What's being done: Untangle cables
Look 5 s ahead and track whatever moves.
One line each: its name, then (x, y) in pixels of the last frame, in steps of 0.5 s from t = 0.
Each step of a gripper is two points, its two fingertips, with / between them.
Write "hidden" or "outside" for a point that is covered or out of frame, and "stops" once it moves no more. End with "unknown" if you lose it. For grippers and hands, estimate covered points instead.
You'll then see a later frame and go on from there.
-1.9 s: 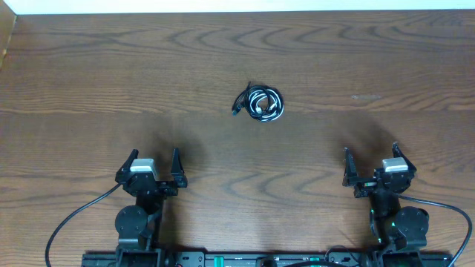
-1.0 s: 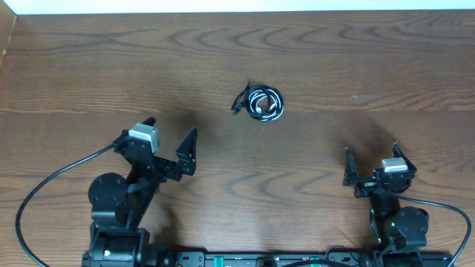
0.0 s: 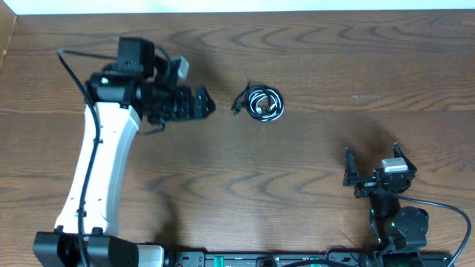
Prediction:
robot's left gripper: (182, 110)/(215, 107) (186, 100)/(219, 97) (205, 102)/(236, 100) (220, 98)/(250, 100) (232, 101)/(243, 103) (244, 88)/(245, 88) (246, 85)/(252, 86) (243, 86)/(254, 86) stops

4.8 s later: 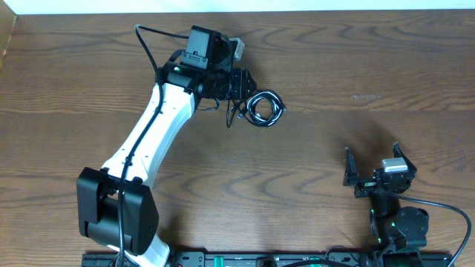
black cable: (258, 108) (258, 108) (257, 108) (256, 107) (254, 105) (245, 108) (260, 100) (268, 100) (267, 102) stops
white cable: (264, 108) (264, 108) (264, 108) (264, 108) (258, 113) (243, 128) (248, 129) (252, 133) stops
robot's left gripper: (241, 86)/(256, 87) (230, 85)/(252, 86) (214, 102)/(235, 104) (226, 105)/(227, 105) (230, 84)/(231, 84) (235, 84)/(236, 84) (261, 42)/(262, 43) (263, 49)/(264, 49) (261, 61)/(262, 62) (261, 62)/(262, 63) (249, 72)/(250, 72)
robot's right gripper: (349, 151)/(391, 146) (349, 151)/(391, 146) (349, 151)/(391, 146) (349, 151)/(391, 146) (349, 151)/(391, 146) (332, 156)/(370, 139) (331, 158)/(369, 132) (309, 119)/(327, 98) (300, 86)/(329, 85) (294, 81)/(309, 82) (302, 67)/(302, 67)

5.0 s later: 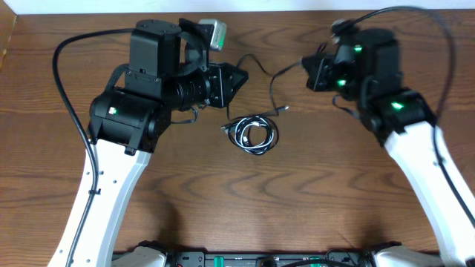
black cable: (264, 105) (295, 94) (328, 96) (359, 100) (352, 105) (325, 112) (300, 119) stops
white cable: (252, 133) (278, 129) (294, 137) (308, 146) (315, 148) stops
robot's left gripper: (244, 73)/(248, 74) (220, 80)/(241, 82) (220, 86)/(241, 87) (220, 88)/(241, 89) (228, 95)/(248, 96) (233, 81)/(253, 85) (250, 44)/(270, 59) (277, 38)/(296, 56) (288, 43)/(290, 44) (282, 40)/(295, 51) (282, 38)/(299, 52)
robot's right gripper: (304, 61)/(304, 61) outside outside outside outside outside outside outside outside outside outside

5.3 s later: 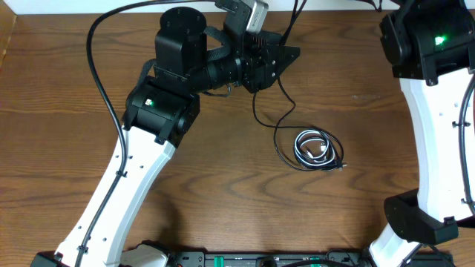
black cable: (298, 121) (298, 121) (299, 121) (298, 120) (296, 114) (294, 108) (274, 100) (253, 93) (249, 96) stops
white cable: (315, 148) (315, 148) (315, 148) (315, 148) (314, 147) (313, 146) (304, 145) (266, 130) (262, 131) stops
robot's left gripper: (283, 39)/(298, 52) (284, 40)/(298, 52) (286, 42)/(296, 51) (287, 43)/(296, 50) (292, 40)/(293, 41) outside outside outside outside stops
robot's right gripper: outside outside outside outside outside outside (292, 40)/(324, 32) (248, 73)/(276, 60) (258, 92)/(283, 80) (250, 114)/(264, 101) (256, 108)/(256, 108)

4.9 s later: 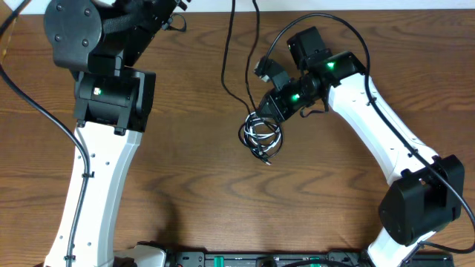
black cable: (250, 96) (251, 99) (251, 99) (249, 97) (247, 94) (249, 91) (270, 82) (268, 69) (289, 86) (269, 68) (305, 75)
white cable: (262, 131) (263, 131) (263, 131) (260, 130) (257, 130) (261, 127) (294, 118) (287, 84) (325, 125) (267, 92) (323, 113)
robot's right gripper: (258, 112)/(258, 112) (265, 74)/(265, 74) (270, 100)/(288, 86) (241, 133)/(253, 123) (247, 126)/(247, 126) (274, 75)/(274, 75) (312, 46)/(312, 46) (313, 28)/(313, 28) (310, 21)/(310, 21) (333, 5)/(333, 5) outside

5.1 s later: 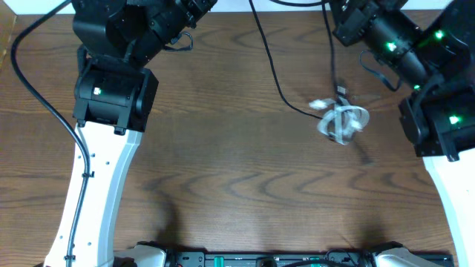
black cable: (315, 78) (234, 78) (229, 88) (227, 88) (226, 89) (257, 83) (269, 90) (263, 90) (245, 92) (232, 104) (239, 104)
white cable: (341, 120) (246, 112) (231, 115) (231, 115) (231, 119) (280, 105) (298, 118) (328, 122) (331, 119) (308, 121) (308, 121)
robot's right gripper: outside (324, 43)/(343, 52) (262, 81)/(294, 86) (226, 99)/(249, 104) (235, 111)/(235, 111) (286, 85)/(286, 85) (312, 91)/(312, 91) (353, 102)/(353, 102) (367, 98)/(377, 103) (303, 78)/(332, 83) (236, 108)/(254, 86)

